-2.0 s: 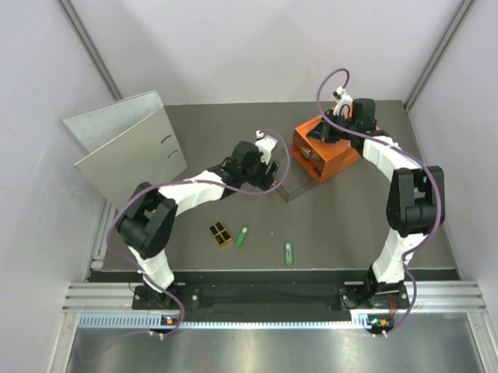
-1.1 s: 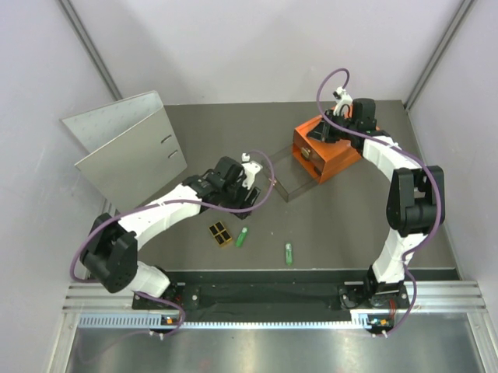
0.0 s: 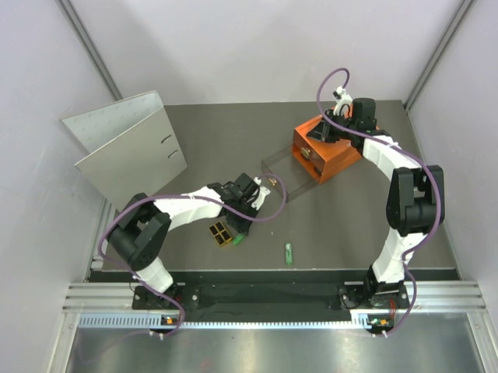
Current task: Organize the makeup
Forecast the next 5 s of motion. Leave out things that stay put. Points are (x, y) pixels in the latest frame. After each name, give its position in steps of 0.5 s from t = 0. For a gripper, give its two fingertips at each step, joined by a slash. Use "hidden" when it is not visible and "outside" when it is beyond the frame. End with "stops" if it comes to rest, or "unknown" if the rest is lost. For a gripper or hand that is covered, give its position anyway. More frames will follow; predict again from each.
green tube: (240, 237) (247, 216) (278, 182) (296, 180) (298, 192) hidden hidden hidden (298, 192) (298, 192) hidden
green tube: (289, 253) (289, 253) (289, 253) (289, 253) (289, 253) (289, 253) (289, 253) (289, 253) (289, 253) (288, 253) (288, 225)
robot's left gripper: (244, 232)/(245, 233) (252, 209)/(254, 211) (282, 175)/(284, 177) (301, 171)/(303, 173) (295, 173)/(305, 182) (287, 171)/(299, 184) (288, 222)/(300, 235) (287, 239)/(301, 250) (282, 248)/(293, 256) (288, 253)/(288, 253) (291, 220)/(293, 222)

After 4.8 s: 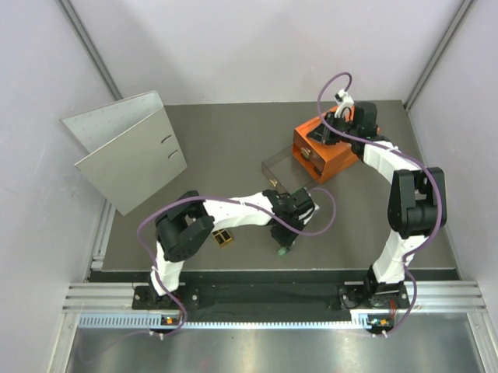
green tube: (286, 248) (291, 198) (291, 180) (289, 180) hidden (277, 170) stops
black and gold lipstick: (224, 232) (224, 232) (224, 232) (224, 232) (224, 232) (224, 232) (224, 232) (224, 232) (223, 232) (220, 228) (226, 208)
robot's left gripper: (285, 246)/(286, 247) (296, 183)/(299, 185) (289, 174)/(292, 175) (285, 163)/(299, 171) (251, 174)/(267, 182) (220, 215)/(239, 224) (214, 216)/(230, 232) (220, 222)/(234, 239) (218, 221)/(233, 239) (219, 224)/(228, 234) (222, 218)/(226, 223)

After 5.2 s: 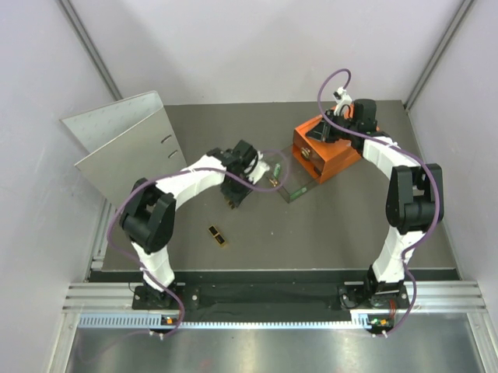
black and gold lipstick: (229, 200) (260, 162) (294, 165) (299, 172) stops
robot's left gripper: (233, 201)/(236, 205) (270, 162)/(274, 165) (298, 165)/(303, 168) (301, 166)/(311, 173) (264, 152)/(282, 165) (217, 179)/(239, 193) (205, 210)/(224, 227) (214, 220)/(232, 236) (210, 224)/(228, 240) (209, 228)/(225, 244) (209, 230)/(223, 244)

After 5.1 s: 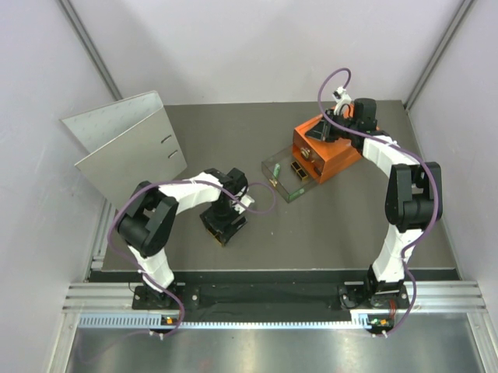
black and gold lipstick: (217, 235) (236, 201) (267, 186) (289, 182) (290, 182) (288, 181) (286, 180) (287, 180) hidden hidden hidden
clear drawer with gold knob: (289, 175) (289, 175) (289, 175) (289, 175) (289, 175) (289, 175) (289, 175) (290, 175) (304, 167) (320, 157) (321, 156)
robot's left gripper: (209, 230)/(223, 244) (228, 197)/(242, 211) (265, 163)/(279, 177) (288, 175)/(300, 190) (282, 164)/(298, 183) (262, 161)/(280, 179) (251, 183)/(269, 200) (264, 179)/(280, 196) (281, 165)/(295, 182) (300, 156)/(314, 172) (285, 151)/(301, 169)

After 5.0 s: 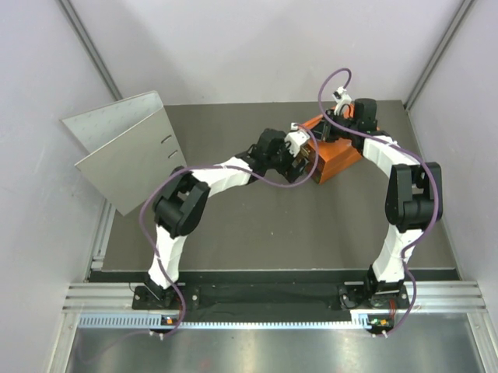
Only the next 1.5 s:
robot's left gripper: (287, 154)/(302, 171) (252, 126)/(274, 141) (224, 143)/(248, 153) (219, 164)/(242, 172)
robot's right gripper: (305, 140)/(306, 140) (309, 138)/(315, 138) (299, 147)/(314, 144) (270, 180)/(287, 172)

